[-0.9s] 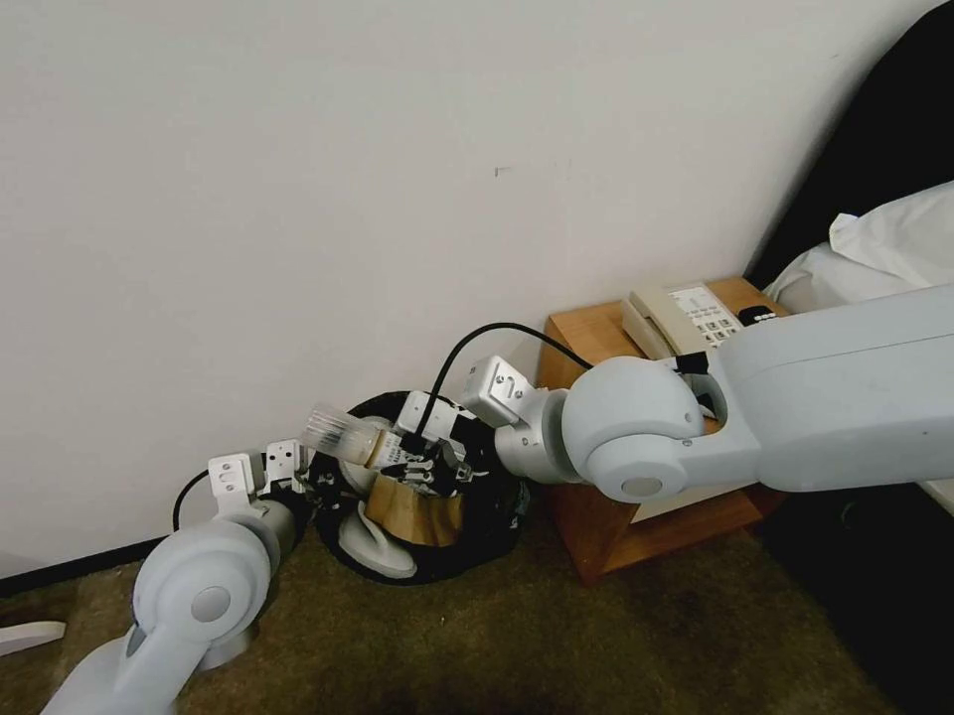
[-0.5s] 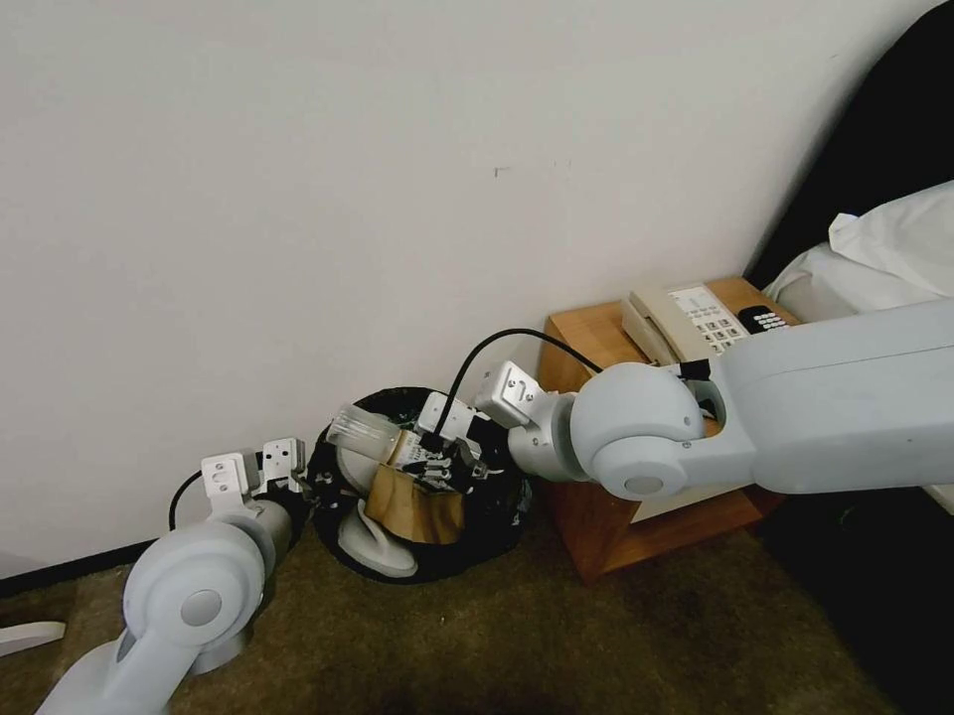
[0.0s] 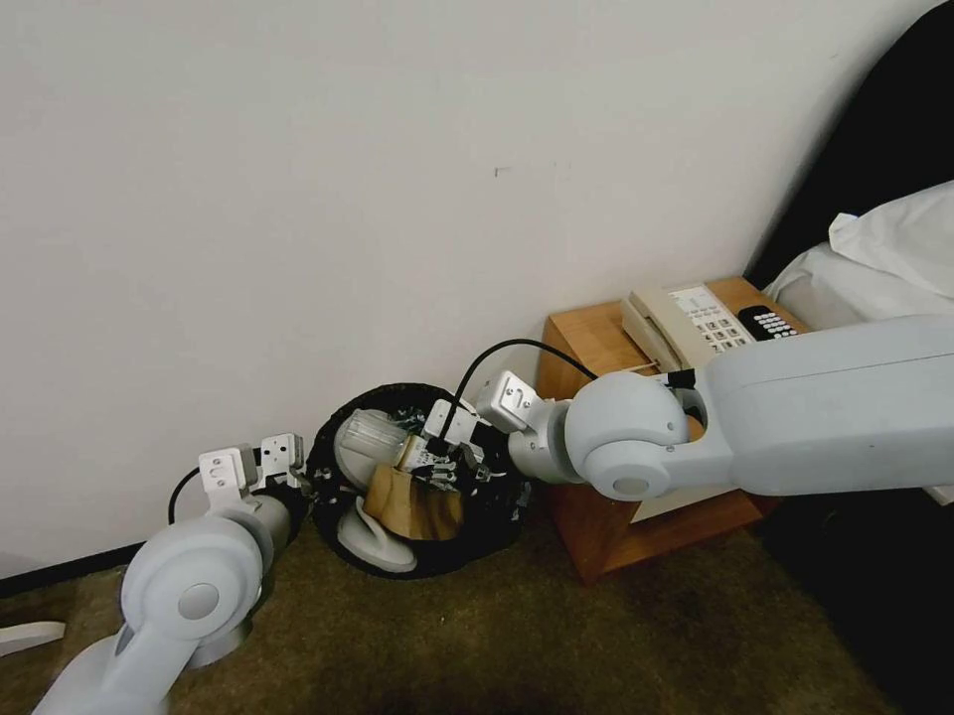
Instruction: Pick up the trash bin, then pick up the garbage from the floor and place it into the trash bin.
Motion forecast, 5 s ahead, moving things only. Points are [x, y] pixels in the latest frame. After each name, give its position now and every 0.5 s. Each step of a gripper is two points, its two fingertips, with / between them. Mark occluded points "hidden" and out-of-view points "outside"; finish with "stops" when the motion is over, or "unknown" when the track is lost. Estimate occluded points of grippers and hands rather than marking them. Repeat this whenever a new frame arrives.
trash bin with black liner: [417, 481] [420, 482] [423, 483] [423, 486] [422, 490] [421, 492] [418, 495] [416, 502] [418, 509] [422, 507] [425, 503]
clear plastic bottle with white label: [400, 448] [406, 450] [413, 451] [430, 472] [436, 481] [433, 482] [430, 483] [428, 490] [430, 496] [434, 495] [437, 489]
robot's left gripper: [331, 468]/[332, 468] [335, 467]/[335, 467] [338, 471]/[338, 471] [337, 477]/[337, 476] [338, 481]/[338, 481] [333, 481]/[334, 481] [333, 487]/[333, 487] [332, 491]/[333, 491] [333, 498]/[333, 497] [336, 494]/[336, 494] [340, 492]/[340, 492]
robot's right gripper: [427, 446]/[417, 468] [430, 448]/[420, 469] [436, 432]/[416, 475] [443, 418]/[412, 483] [443, 416]/[411, 482] [452, 383]/[417, 454] [551, 288]/[498, 355] [686, 237]/[608, 304] [827, 235]/[728, 295] [939, 304]/[822, 354] outside/[833, 404]

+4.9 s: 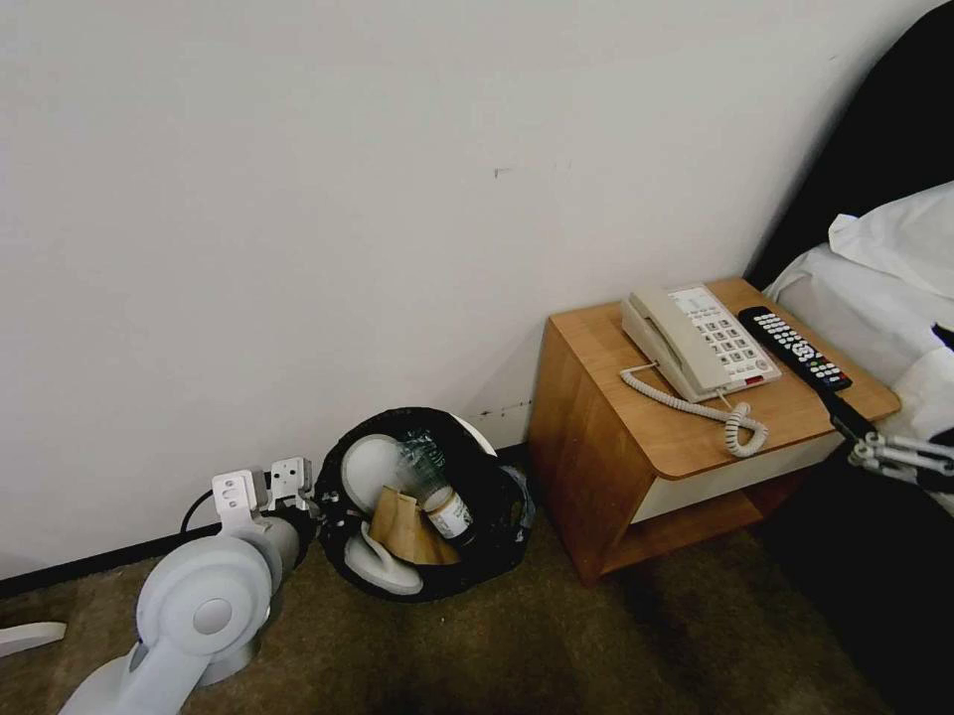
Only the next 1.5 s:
robot's right gripper: [952, 353]/[831, 401] [924, 383]/[809, 423] [916, 396]/[803, 434] [908, 398]/[796, 438]

